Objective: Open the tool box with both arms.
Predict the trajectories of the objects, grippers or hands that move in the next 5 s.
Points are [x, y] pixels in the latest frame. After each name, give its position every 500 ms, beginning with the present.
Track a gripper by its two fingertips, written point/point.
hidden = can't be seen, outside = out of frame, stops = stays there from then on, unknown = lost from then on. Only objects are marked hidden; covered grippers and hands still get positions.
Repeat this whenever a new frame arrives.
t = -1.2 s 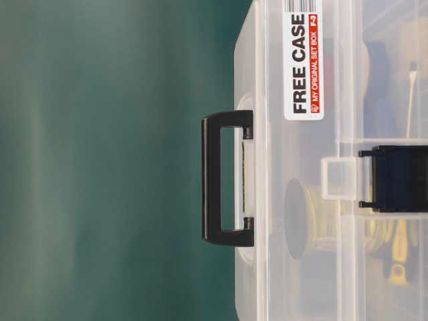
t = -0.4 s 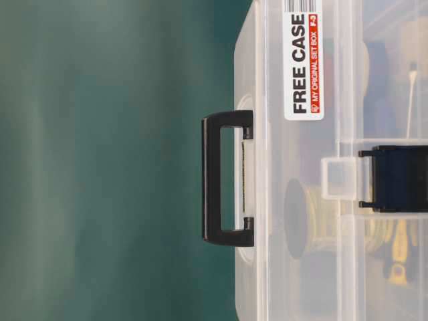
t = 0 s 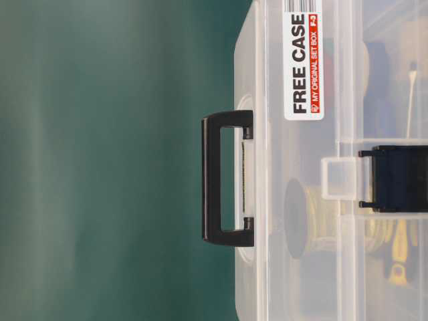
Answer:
translucent plastic toolbox lid: [289, 176] [289, 176] [273, 176] [254, 175] [234, 175] [223, 176] [216, 176] [213, 177] [233, 177] stops
black robot gripper: outside outside outside outside outside outside outside [191, 39]/[197, 34] [187, 30]/[193, 26] [187, 35]/[193, 30] [182, 29]/[189, 24]

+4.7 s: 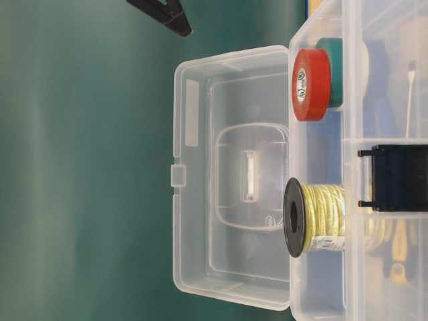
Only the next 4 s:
black robot gripper: [185, 37]/[191, 31] [181, 25]/[188, 20] [178, 17]/[185, 11] outside outside outside outside outside outside

